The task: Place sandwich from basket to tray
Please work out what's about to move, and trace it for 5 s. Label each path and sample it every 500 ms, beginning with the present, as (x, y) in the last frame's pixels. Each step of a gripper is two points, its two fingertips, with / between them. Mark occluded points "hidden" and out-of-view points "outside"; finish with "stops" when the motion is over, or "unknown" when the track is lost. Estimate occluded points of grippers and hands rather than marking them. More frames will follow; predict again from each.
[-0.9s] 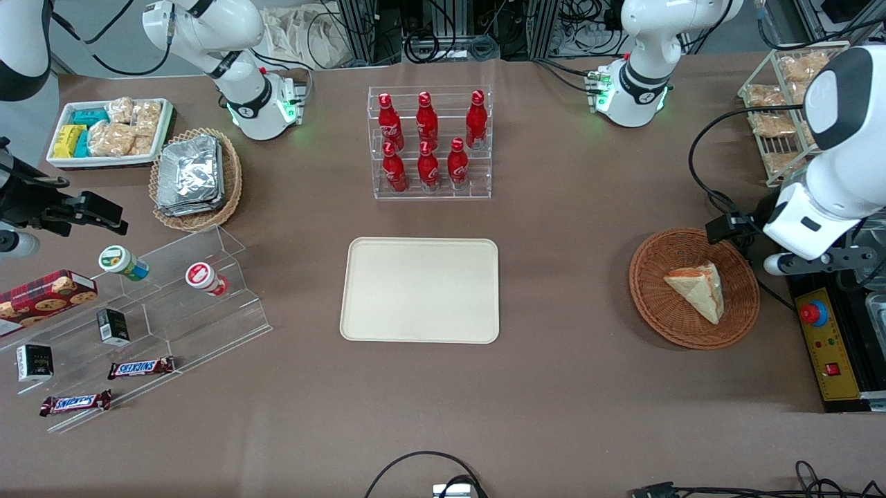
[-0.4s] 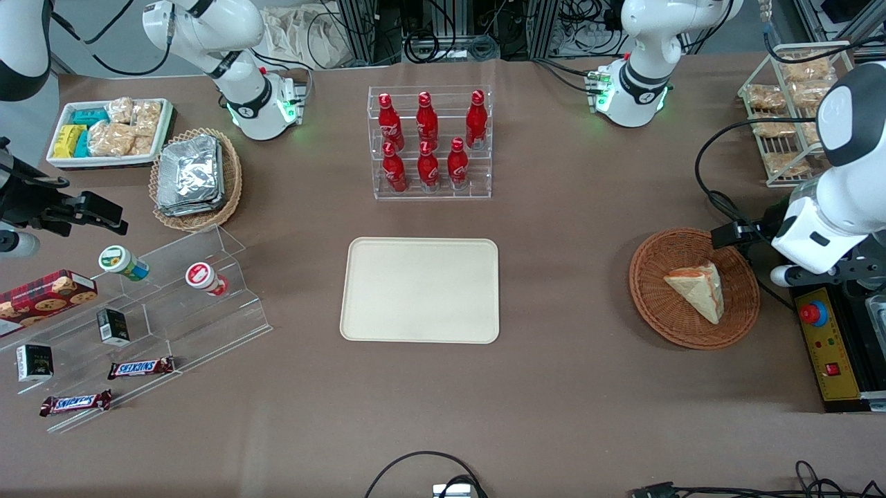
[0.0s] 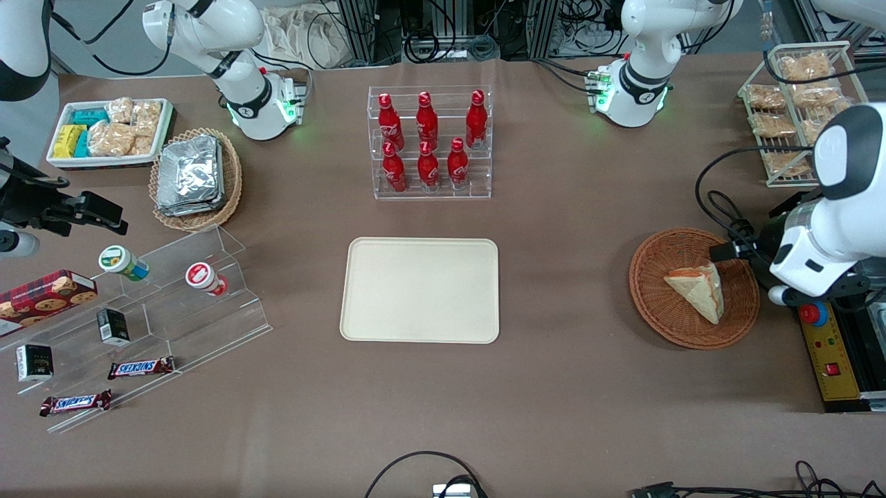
triangular sandwich: (699, 290) (699, 290) (699, 290) (699, 290) (703, 293) (717, 297) (724, 298) (626, 297) hidden (479, 296) (478, 295)
gripper: (714, 254)/(760, 244) (721, 281)/(758, 261) (704, 288)/(734, 265) (697, 285)/(724, 263) (697, 289)/(711, 277) (712, 291)/(723, 284) (731, 288)/(740, 285) (630, 285)/(640, 284) (519, 294)/(528, 294) (483, 287)/(491, 287) (477, 286)/(489, 287)

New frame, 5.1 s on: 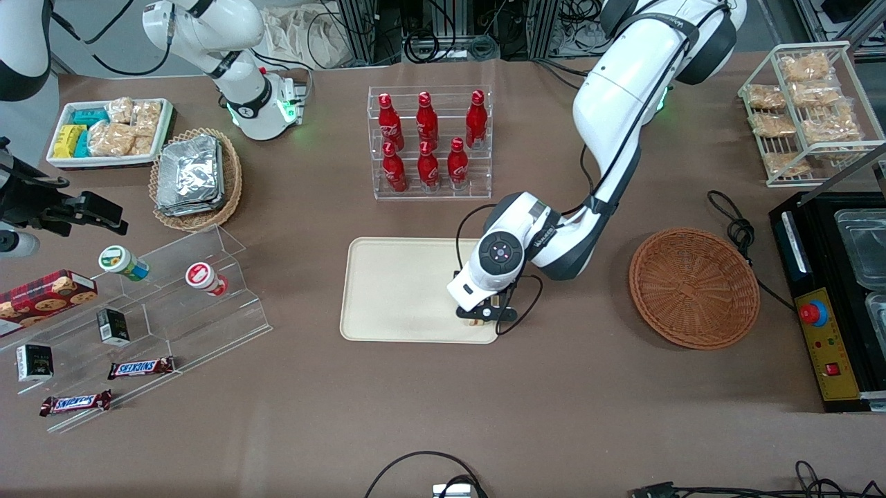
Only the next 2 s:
gripper: (475, 286)/(491, 287) (477, 280)/(515, 281) (547, 247)/(589, 247) (623, 234)/(672, 234) (693, 235)/(744, 227)

